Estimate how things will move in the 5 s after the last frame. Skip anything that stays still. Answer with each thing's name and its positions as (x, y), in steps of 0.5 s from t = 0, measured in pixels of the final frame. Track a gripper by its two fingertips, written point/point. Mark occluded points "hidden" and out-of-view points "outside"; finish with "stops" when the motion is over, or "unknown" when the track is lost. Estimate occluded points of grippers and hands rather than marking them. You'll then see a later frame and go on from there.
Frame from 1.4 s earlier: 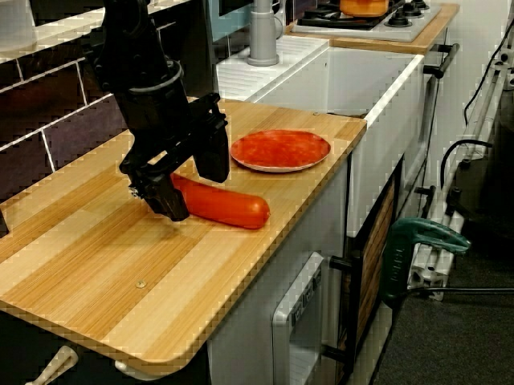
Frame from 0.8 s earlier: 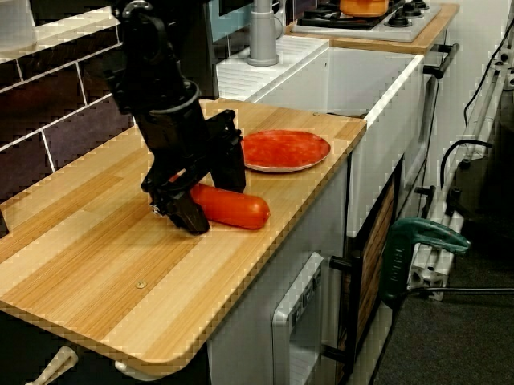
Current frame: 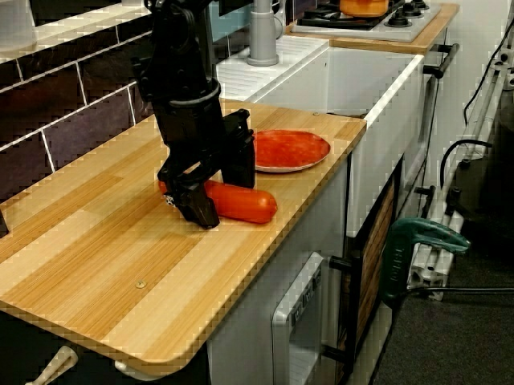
red toy sausage: (218, 200) (226, 184) (234, 168) (247, 152) (265, 136) (282, 121) (290, 120) (284, 142) (284, 146) stops
black robot gripper: (210, 225)/(240, 194) (214, 209)/(241, 178) (218, 193)/(243, 161) (229, 174)/(253, 146) (246, 155)/(270, 130) (263, 136)/(286, 115) (272, 128)/(299, 108) (271, 138)/(305, 115) (276, 131)/(317, 106) (284, 120)/(331, 94) (281, 129)/(324, 103)

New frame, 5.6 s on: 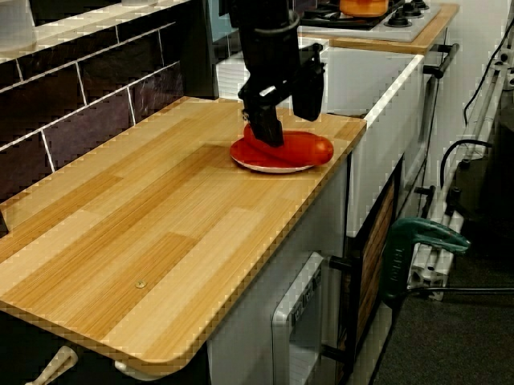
red toy sausage: (288, 145) (291, 145) (286, 131) (269, 99) (232, 94) (167, 131) (158, 158) (163, 181) (166, 196) stops
black robot gripper: (275, 145)/(308, 120) (271, 154)/(299, 132) (261, 148)/(286, 126) (243, 119)/(268, 94) (205, 117)/(231, 90) (139, 154)/(167, 126) (130, 180)/(162, 147) (137, 203)/(172, 163) (135, 220)/(174, 178) (121, 229)/(164, 190) (107, 238)/(154, 202)

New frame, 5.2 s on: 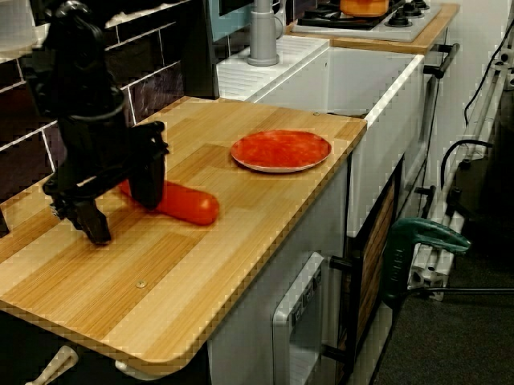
red toy sausage: (167, 197) (175, 193) (182, 188) (190, 184) (191, 183) (191, 183) (191, 184) (196, 176) (219, 128) (284, 102) (316, 94)
black robot gripper: (102, 241)/(149, 207) (114, 219)/(162, 184) (127, 197)/(174, 161) (139, 175)/(186, 139) (155, 177)/(199, 142) (173, 186)/(211, 151) (178, 197)/(210, 167) (182, 198)/(210, 171) (203, 152)/(230, 125) (264, 123)/(292, 100) (296, 112)/(324, 91)

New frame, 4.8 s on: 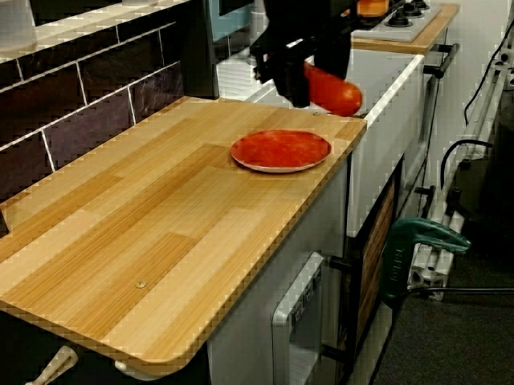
red toy sausage: (322, 87) (306, 105) (293, 120) (285, 128) (278, 136) (271, 144) (270, 145) (270, 144) (271, 144) (258, 138) (237, 128)
black robot gripper: (301, 106)/(330, 84) (287, 121)/(316, 102) (275, 134)/(304, 117) (270, 138)/(302, 117) (266, 138)/(302, 111) (263, 138)/(303, 105) (258, 143)/(298, 112) (252, 149)/(292, 122) (247, 155)/(286, 133) (232, 153)/(270, 132) (211, 146)/(247, 124)

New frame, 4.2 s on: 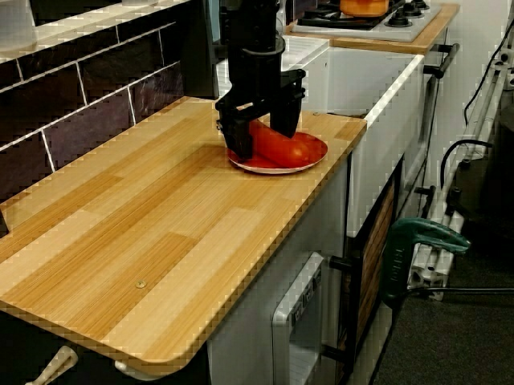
red toy sausage: (271, 144) (250, 134) (228, 124) (206, 114) (195, 132) (186, 156) (178, 180) (177, 190) (181, 188) (185, 187) (188, 187)
black robot gripper: (245, 158)/(284, 137) (224, 150)/(260, 129) (203, 142)/(237, 121) (182, 135)/(214, 112) (171, 147)/(207, 122) (163, 165)/(204, 136) (156, 182)/(200, 150) (142, 191)/(189, 155) (124, 195)/(172, 155) (119, 192)/(167, 150) (148, 175)/(195, 141)

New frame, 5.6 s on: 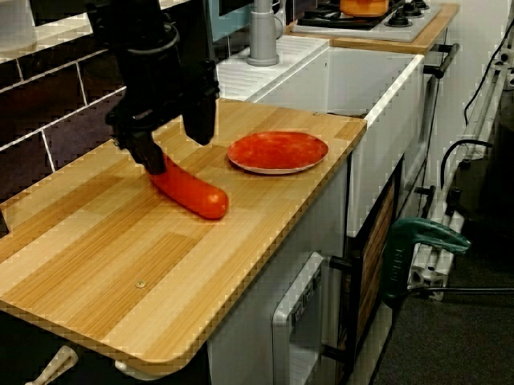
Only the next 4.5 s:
red toy sausage: (188, 187) (189, 188) (189, 188) (202, 170) (222, 139) (242, 109) (277, 108) (307, 116) (296, 129) (286, 142)
black robot gripper: (157, 172)/(202, 144) (163, 187)/(202, 160) (169, 203)/(202, 177) (184, 191)/(214, 166) (203, 160)/(233, 136) (223, 130)/(252, 106) (257, 126)/(287, 105) (286, 129)/(316, 112) (277, 137)/(311, 116) (267, 144)/(306, 120)

